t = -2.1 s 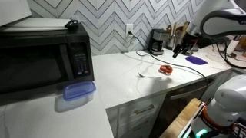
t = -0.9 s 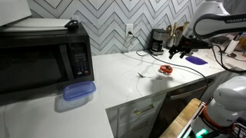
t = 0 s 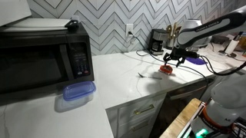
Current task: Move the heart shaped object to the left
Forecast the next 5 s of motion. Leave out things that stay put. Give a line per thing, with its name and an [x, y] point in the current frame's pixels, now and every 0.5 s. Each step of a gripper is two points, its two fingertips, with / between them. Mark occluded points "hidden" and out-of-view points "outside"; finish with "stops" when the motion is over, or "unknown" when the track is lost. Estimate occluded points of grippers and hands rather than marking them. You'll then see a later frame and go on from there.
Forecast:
red heart-shaped cookie cutter: [166, 70] [166, 70] [166, 70] [166, 70] [165, 68] [165, 64] [162, 61] [159, 61] [152, 62] [145, 62] [137, 63]
gripper: [176, 67]/[165, 65] [177, 68]/[166, 66] [177, 69]/[167, 67] [173, 71]/[169, 70] [170, 71]/[169, 71] [170, 67]/[169, 66] [168, 62]/[167, 62] [163, 62]/[162, 62] [163, 62]/[162, 62] [159, 60]/[158, 60] [139, 61]/[139, 61]

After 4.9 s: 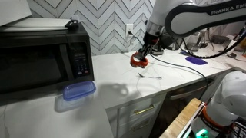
red heart-shaped cookie cutter: [139, 62] [124, 69] [122, 70] [112, 82] [99, 102] [93, 108] [84, 107] [80, 109] [80, 111] stops
gripper: [142, 60]/[141, 60] [125, 67]/[125, 68] [125, 66]/[124, 67] [113, 77]/[113, 79] [96, 96]/[96, 98] [93, 101]/[93, 103] [81, 101]/[82, 102] [76, 103]/[77, 104] [74, 105]/[78, 109] [65, 96]/[75, 106] [73, 80]/[78, 93]

